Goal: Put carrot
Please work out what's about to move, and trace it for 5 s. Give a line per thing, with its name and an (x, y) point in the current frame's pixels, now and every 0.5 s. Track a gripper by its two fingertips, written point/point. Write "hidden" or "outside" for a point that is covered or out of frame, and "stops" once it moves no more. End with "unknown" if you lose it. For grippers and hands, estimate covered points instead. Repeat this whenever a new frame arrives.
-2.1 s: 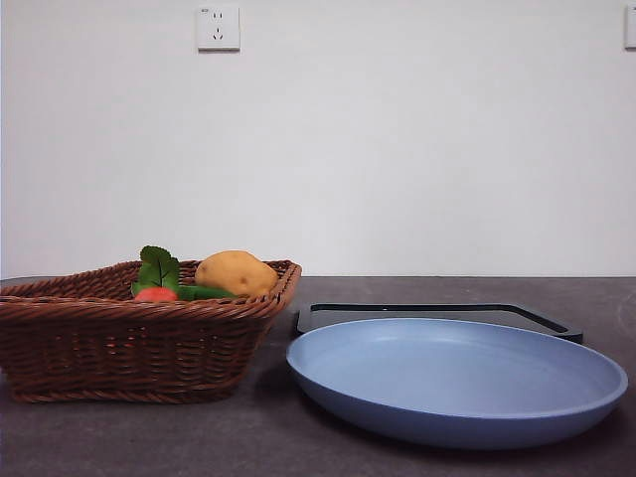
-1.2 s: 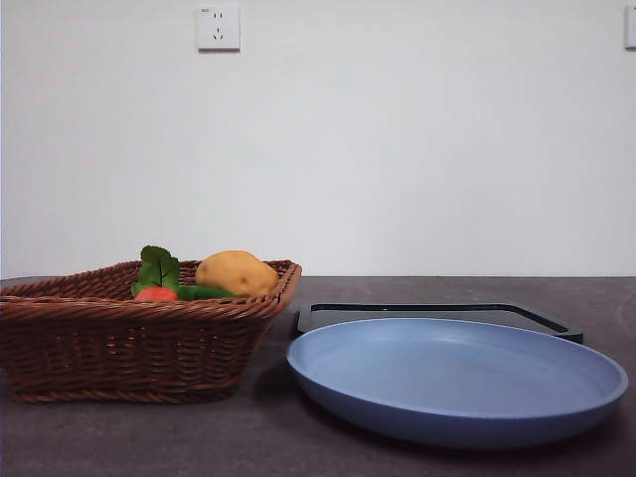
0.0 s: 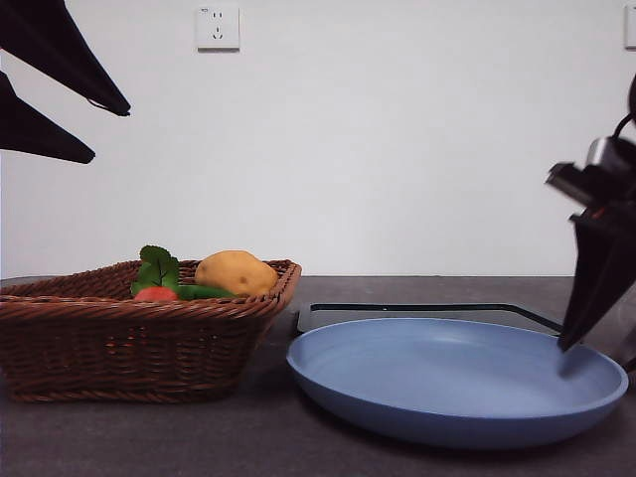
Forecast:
blue plate: (457, 382) (469, 339) (480, 236) (484, 212) (485, 213) (487, 217) (489, 224) (488, 254) (461, 291) (423, 288) (423, 305)
carrot with green leaves: (145, 301) (145, 301) (145, 301) (149, 302) (207, 209) (341, 90) (442, 162) (476, 220) (482, 271) (435, 275) (431, 293)
left gripper: (127, 111)/(91, 157) (128, 134)/(76, 180) (152, 248)/(92, 271) (169, 321)/(124, 327) (222, 222)/(197, 234) (368, 92)/(341, 113) (473, 177)/(425, 175) (491, 205)/(433, 203) outside outside outside
right gripper: (562, 348)/(620, 374) (590, 341)/(601, 361) (605, 240)/(616, 259) (614, 216)/(625, 236) (615, 216)/(626, 236) (617, 218)/(628, 238) (621, 222)/(631, 242) (620, 249)/(629, 265) (574, 281)/(582, 291) (501, 285)/(515, 296) (519, 252)/(542, 261)

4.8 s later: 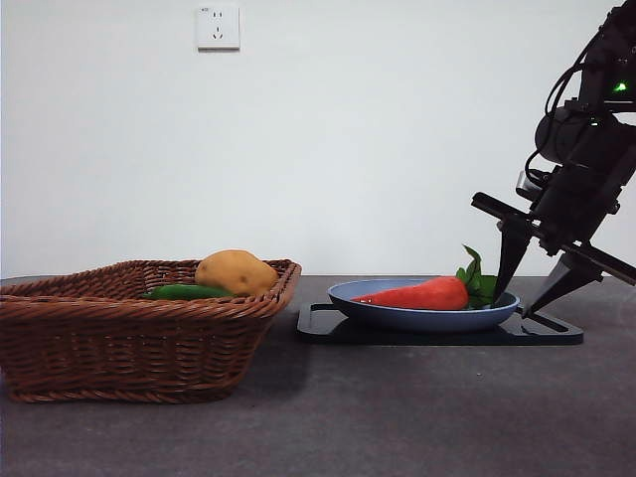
right gripper: (495, 301)/(524, 315) (559, 167)/(572, 169) (514, 10)/(519, 11) (550, 88)/(554, 93) (574, 117)/(579, 124) (584, 129)/(589, 136) (584, 129)/(589, 136) (584, 129)/(589, 136) outside outside outside

